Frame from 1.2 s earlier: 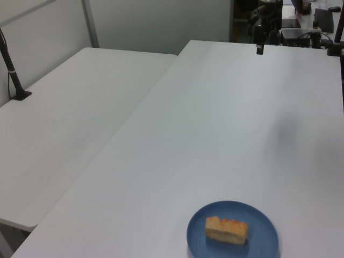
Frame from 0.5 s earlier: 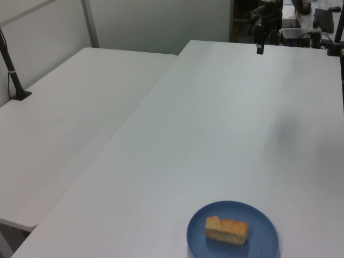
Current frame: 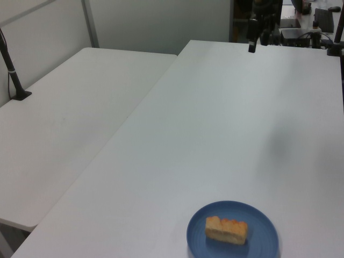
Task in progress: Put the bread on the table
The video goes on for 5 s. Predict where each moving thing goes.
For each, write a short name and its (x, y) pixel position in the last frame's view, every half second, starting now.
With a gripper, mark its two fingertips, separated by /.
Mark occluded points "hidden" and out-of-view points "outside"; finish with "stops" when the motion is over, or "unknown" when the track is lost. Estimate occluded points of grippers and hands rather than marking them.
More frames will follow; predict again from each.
piece of bread: (226, 231) (226, 231) (226, 231) (226, 231) (226, 231) (226, 231) (226, 231) (224, 228) (224, 196) (233, 142) (245, 89)
gripper: (264, 46)/(252, 52) (253, 56)/(240, 63) (251, 79)/(239, 89) (237, 130)/(226, 143) (229, 176)/(220, 196) (230, 199)/(221, 221) (230, 217)/(221, 241) (225, 228)/(222, 237) (211, 202)/(210, 205) (233, 145)/(232, 147) (241, 86)/(240, 88)

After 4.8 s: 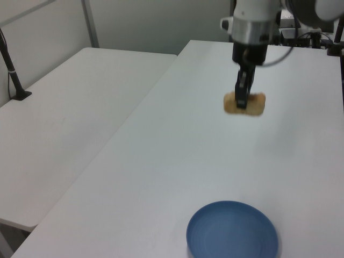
piece of bread: (245, 104) (247, 64) (254, 41) (243, 46) (221, 70) (210, 95) (207, 105) (206, 105) (203, 110) (201, 113) (201, 113)
gripper: (242, 107)/(241, 109) (242, 63)/(241, 64) (256, 42)/(255, 43) (242, 48)/(241, 49) (218, 72)/(217, 74) (209, 99)/(209, 100) (207, 104)/(204, 111) (205, 105)/(199, 120) (203, 104)/(198, 121) (202, 101)/(194, 117) (206, 79)/(194, 90)

